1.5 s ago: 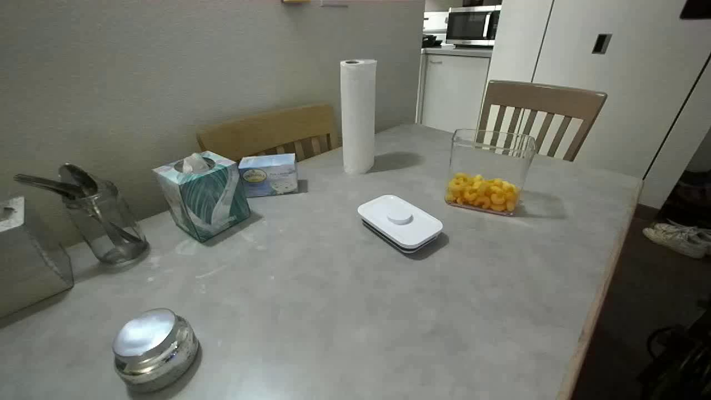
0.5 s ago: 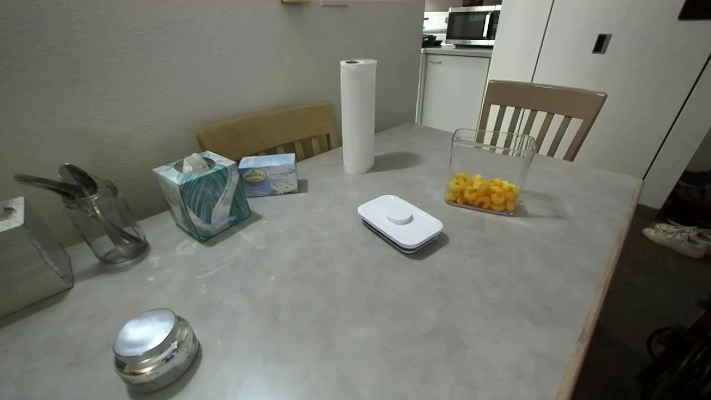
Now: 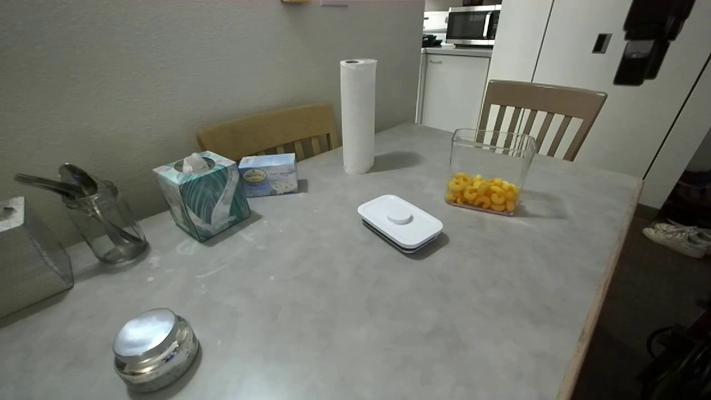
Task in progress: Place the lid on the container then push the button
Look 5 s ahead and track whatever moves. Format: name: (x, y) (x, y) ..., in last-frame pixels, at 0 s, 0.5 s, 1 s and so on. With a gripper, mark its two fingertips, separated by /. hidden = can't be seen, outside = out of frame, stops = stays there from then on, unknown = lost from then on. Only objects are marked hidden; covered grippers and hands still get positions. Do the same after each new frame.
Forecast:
gripper: (636, 78)/(624, 85) (592, 129)/(580, 137) (579, 124)/(565, 132) (515, 124)/(494, 134) (469, 143)/(448, 154) (457, 148)/(438, 159) (450, 150)/(431, 161) (432, 173)/(411, 189) (418, 194)/(395, 211) (418, 169)/(395, 181) (406, 182)/(383, 195)

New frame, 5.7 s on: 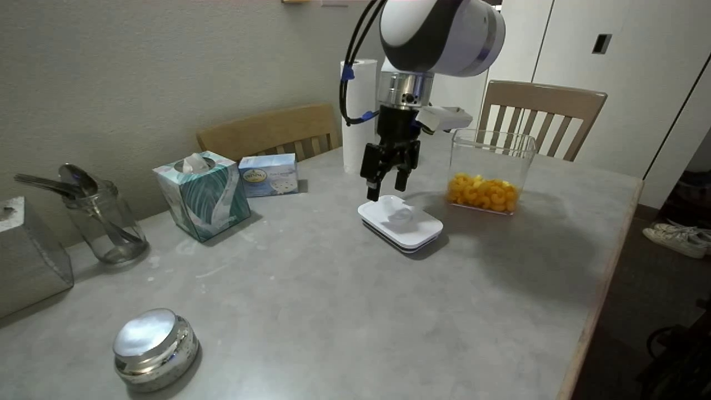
white lid with push button: (400, 223) (400, 223) (400, 224) (399, 225) (394, 226) (388, 228) (387, 213) (386, 196) (384, 180) (393, 147) (406, 125)
gripper: (398, 189)/(374, 199) (407, 198)/(383, 207) (413, 212)/(388, 223) (406, 210)/(380, 223) (399, 211)/(376, 223) (394, 214)/(377, 221) (394, 215)/(374, 220) (396, 209)/(377, 215) (391, 170)/(376, 175) (395, 131)/(383, 136) (406, 110)/(399, 113)

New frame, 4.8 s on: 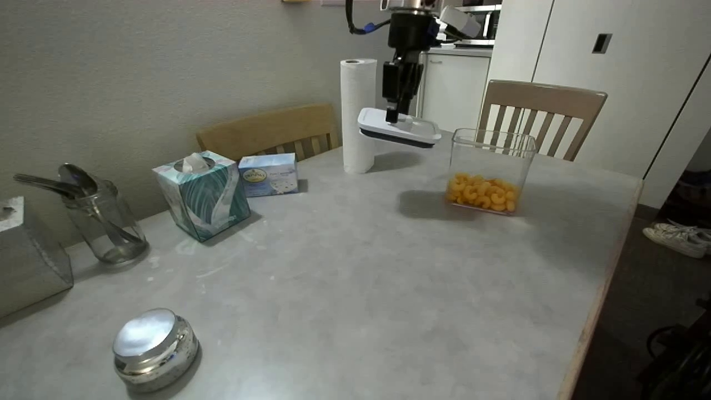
white lid with push button: (399, 128) (417, 120) (435, 113) (470, 108) (486, 110) (487, 115) (490, 122) (498, 132) (507, 139) stops
clear container with yellow snacks: (489, 172) (489, 172) (489, 172) (489, 172) (489, 172) (489, 172) (489, 172) (490, 173) (499, 175) (504, 176) (504, 176)
gripper: (401, 118)/(392, 122) (414, 100)/(408, 103) (431, 100)/(426, 102) (465, 96)/(461, 99) (483, 97)/(479, 101) (486, 104)/(480, 108) (487, 110)/(480, 112) (497, 124)/(491, 125) (506, 129)/(500, 131) stops

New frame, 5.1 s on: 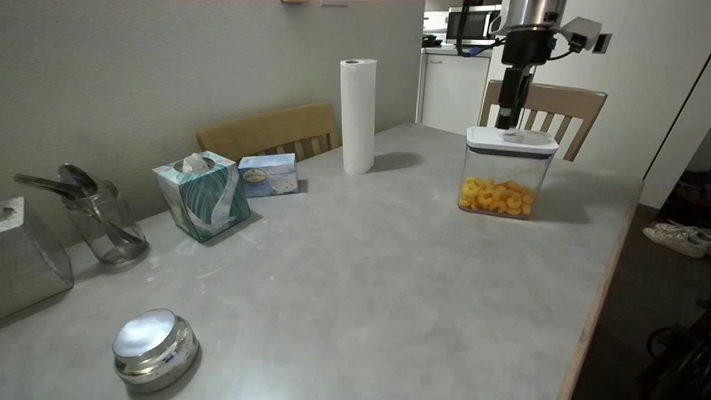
gripper: (510, 126)/(504, 129) (513, 125)/(511, 127) (521, 129)/(521, 129) (526, 130)/(526, 130) (525, 129)/(526, 129) (521, 126)/(521, 126) (512, 123)/(512, 123) (503, 127)/(503, 127) (497, 129)/(497, 129) (497, 129)/(497, 129) (494, 135)/(494, 135)

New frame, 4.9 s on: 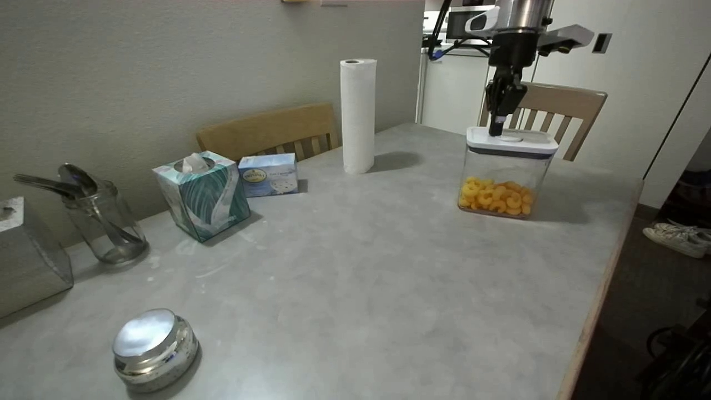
gripper: (495, 135)/(495, 135) (494, 136)/(494, 136) (494, 136)/(495, 136) (495, 136)/(495, 136) (497, 136)/(502, 137) (493, 129)/(504, 131) (495, 117)/(500, 118) (507, 112)/(507, 112) (524, 137)/(524, 137) (520, 138)/(521, 138) (514, 134)/(514, 134)

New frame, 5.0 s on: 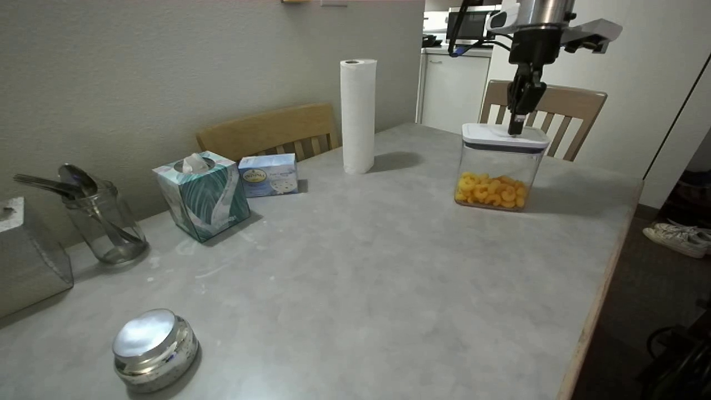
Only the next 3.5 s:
gripper: (514, 134)/(514, 134) (510, 129)/(510, 129) (507, 128)/(507, 128) (504, 135)/(505, 135) (504, 126)/(504, 126) (501, 103)/(505, 106) (496, 97)/(510, 104) (497, 103)/(516, 111)

